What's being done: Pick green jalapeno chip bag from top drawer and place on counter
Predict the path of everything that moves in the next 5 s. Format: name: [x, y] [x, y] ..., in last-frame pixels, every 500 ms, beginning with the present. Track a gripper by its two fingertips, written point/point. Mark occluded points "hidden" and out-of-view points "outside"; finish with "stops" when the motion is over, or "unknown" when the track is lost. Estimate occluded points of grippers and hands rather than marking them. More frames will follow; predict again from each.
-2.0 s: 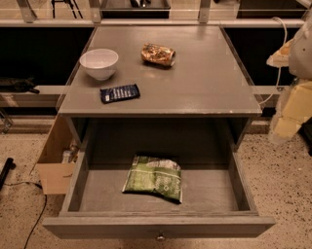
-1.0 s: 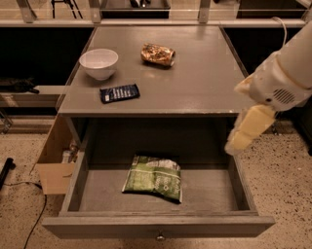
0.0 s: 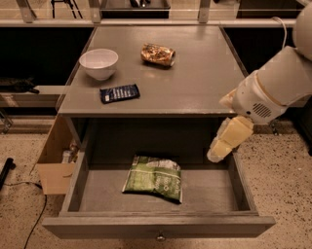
robot gripper: [211, 159]/[220, 102] [203, 173]/[214, 120] [188, 189]/[201, 139] [169, 189]/[193, 147] [163, 186]/[193, 149] [160, 189]/[189, 151] [158, 192]/[186, 153] [153, 192]/[182, 154] [147, 194]/[176, 155] [146, 192]/[176, 153] [144, 190]/[175, 150]

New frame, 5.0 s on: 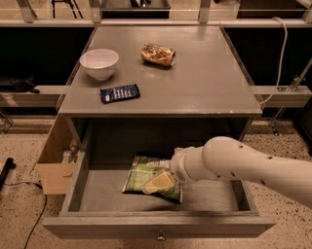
green jalapeno chip bag: [154, 177] [154, 177] [154, 177] [154, 177] [154, 177] [153, 174] [155, 170] [159, 170] [166, 168] [199, 147] [241, 135]
robot gripper: [144, 190]/[175, 150] [145, 185]/[175, 147] [152, 187]/[181, 148] [156, 190]/[185, 151] [153, 196]/[180, 155] [156, 188]/[174, 162] [160, 178]/[169, 169] [165, 175]/[170, 170] [172, 173]/[177, 168] [206, 154]/[213, 147] [253, 140]/[261, 130]

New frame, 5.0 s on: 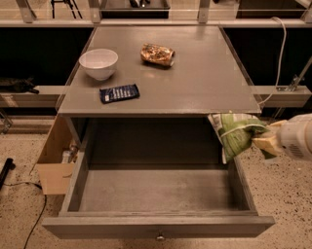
green jalapeno chip bag: [241, 135] [263, 128] [260, 107] [243, 78] [231, 68] [223, 68] [214, 68] [201, 75] [195, 79] [191, 83] [191, 85]
robot gripper: [253, 140]/[261, 130] [275, 133]/[284, 124] [272, 112]/[280, 103] [256, 84]/[264, 75] [244, 73]/[252, 64] [235, 72]/[242, 63] [226, 70]/[233, 62] [212, 75]/[218, 68] [205, 79]/[211, 72] [199, 85]/[206, 74] [196, 92]/[207, 73]

